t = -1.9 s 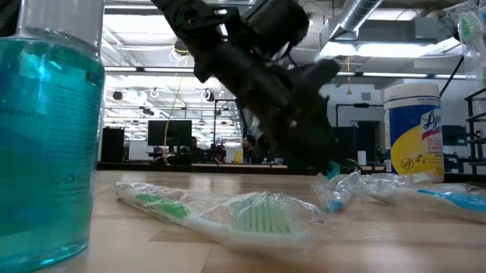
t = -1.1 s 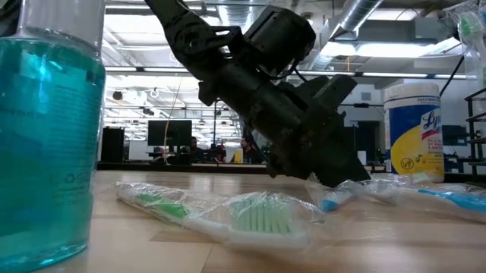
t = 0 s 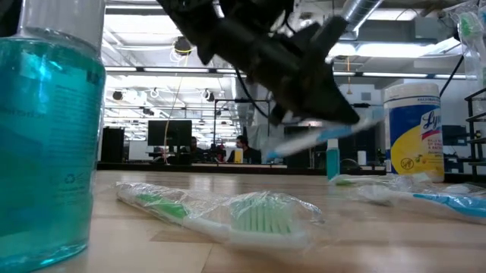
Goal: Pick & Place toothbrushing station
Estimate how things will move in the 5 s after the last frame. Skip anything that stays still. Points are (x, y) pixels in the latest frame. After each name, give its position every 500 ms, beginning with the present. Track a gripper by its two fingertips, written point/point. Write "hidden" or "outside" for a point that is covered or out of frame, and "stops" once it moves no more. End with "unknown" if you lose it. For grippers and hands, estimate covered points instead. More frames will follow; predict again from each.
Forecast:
wrapped blue toothbrush: (327, 135) (331, 61) (335, 15) hidden hidden (354, 2) hidden hidden hidden hidden hidden
robot's left gripper: (357, 121)/(357, 121) (354, 47)/(354, 47) outside outside outside outside outside outside outside outside outside
robot's right gripper: outside/(482, 32) (482, 22)/(472, 33) outside outside outside outside outside outside outside outside outside

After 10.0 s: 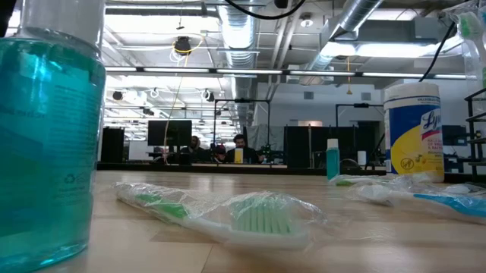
robot's left gripper: outside outside outside outside outside outside outside (339, 72)/(347, 66) (334, 126)/(342, 124) (348, 149)/(357, 148) (342, 164)/(350, 164)

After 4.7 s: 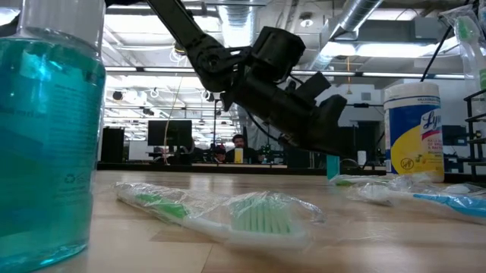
wrapped green toothbrush: (380, 180) (380, 180) (380, 180) (380, 180) (380, 180) (376, 154) (380, 88) (380, 30) hidden hidden hidden
robot's left gripper: (343, 153)/(352, 153) (342, 171)/(351, 171) (338, 174)/(347, 175) (338, 190)/(348, 192) (340, 186)/(341, 187) (341, 153)/(341, 153) (342, 102)/(342, 102) (343, 32)/(343, 32) outside outside outside

